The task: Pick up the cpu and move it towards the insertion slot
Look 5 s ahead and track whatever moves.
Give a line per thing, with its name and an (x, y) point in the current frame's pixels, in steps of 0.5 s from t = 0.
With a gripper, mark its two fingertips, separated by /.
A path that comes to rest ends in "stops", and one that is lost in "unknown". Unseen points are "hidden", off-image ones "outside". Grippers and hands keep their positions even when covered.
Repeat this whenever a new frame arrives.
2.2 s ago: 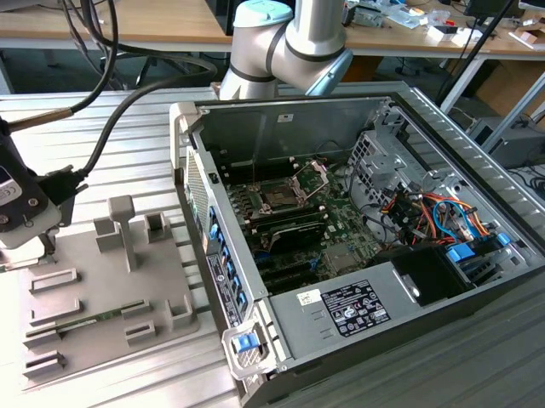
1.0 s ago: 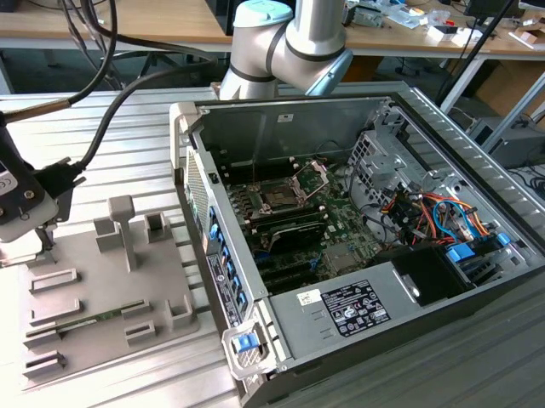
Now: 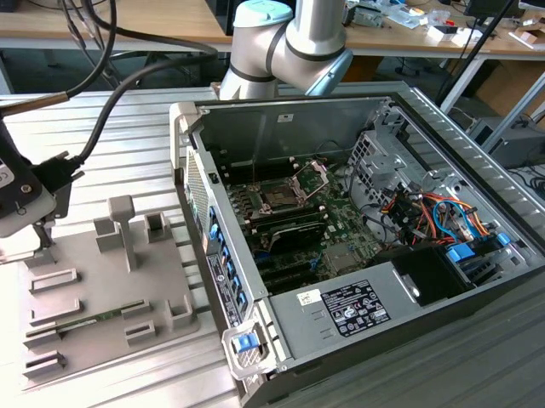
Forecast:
silver square CPU: (10, 242) (9, 240) (8, 238) (7, 236) (5, 233) (4, 231) (2, 228) (1, 225) (0, 220) (0, 214) (0, 212)
gripper: (62, 254)/(17, 266) (61, 253)/(16, 265) (60, 251)/(15, 263) (60, 250)/(14, 262) (59, 248)/(12, 260) (57, 246)/(11, 257) (56, 243)/(8, 255) (55, 241)/(7, 253) (54, 239)/(6, 250) (50, 232)/(1, 244) (48, 228)/outside

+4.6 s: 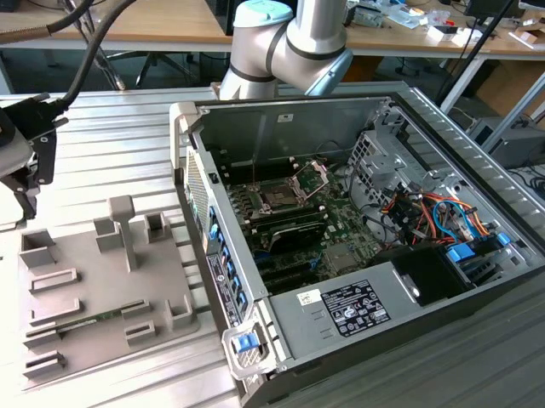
silver square CPU: (0, 213) (0, 211) (0, 209) (0, 208) (0, 206) (0, 205) (0, 203) (0, 201) (0, 199) stops
gripper: (49, 230)/outside (48, 228)/outside (47, 226)/outside (47, 225)/outside (46, 224)/outside (45, 223)/outside (44, 221)/outside (43, 219)/outside (43, 217)/outside stops

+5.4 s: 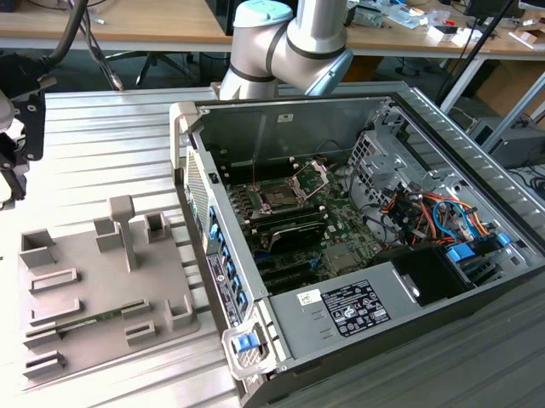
silver square CPU: (0, 194) (0, 192) (0, 189) (0, 188) (0, 186) (0, 184) (0, 182) (0, 180) (0, 178) stops
gripper: (40, 213)/outside (39, 211)/outside (39, 210)/outside (38, 208)/outside (37, 206)/outside (36, 205)/outside (35, 203)/outside (34, 202)/outside (33, 200)/outside stops

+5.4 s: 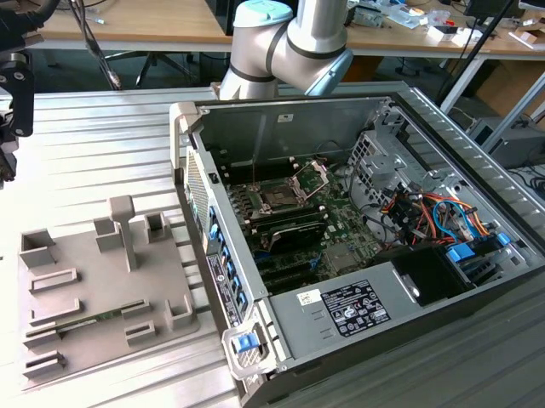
silver square CPU: (0, 173) (0, 172) (0, 172) (0, 171) (0, 170) (0, 169) (4, 169) (10, 168) (15, 168) (23, 167) (31, 166)
gripper: (31, 196)/outside (32, 196)/outside (35, 195)/outside (41, 194)/outside (47, 193)/outside (53, 192)/outside (58, 191)/(3, 202) (65, 190)/(11, 201) (69, 189)/(15, 200) (74, 189)/(21, 199) (82, 187)/(30, 198)

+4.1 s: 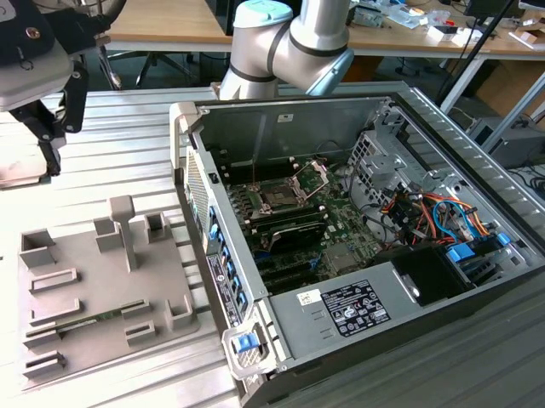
silver square CPU: (16, 167) (25, 166) (32, 165) (39, 165) (45, 164) (53, 163) (61, 162) (70, 161) (78, 160) (85, 160) (91, 159)
gripper: (70, 189)/(16, 200) (75, 188)/(22, 199) (84, 187)/(31, 198) (88, 186)/(36, 197) (93, 185)/(42, 196) (98, 185)/(47, 195) (106, 183)/(55, 193) (111, 182)/(61, 192) (119, 181)/(70, 191) (126, 180)/(77, 190) (132, 179)/(84, 189)

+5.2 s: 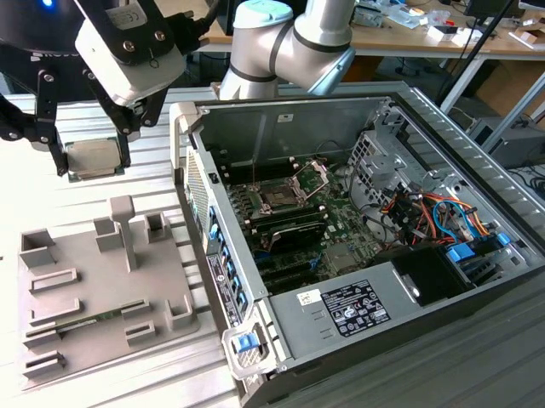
silver square CPU: (94, 159) (102, 158) (108, 157) (114, 156) (119, 156) (125, 156) (133, 155) (141, 154) (147, 153) (154, 153) (161, 152)
gripper: (134, 179)/(86, 188) (139, 178)/(92, 187) (145, 177)/(98, 186) (149, 176)/(103, 185) (154, 175)/(108, 184) (159, 174)/(114, 183) (165, 173)/(120, 182) (171, 172)/(127, 181) (177, 171)/(133, 180) (181, 170)/(138, 179) (189, 169)/(146, 178)

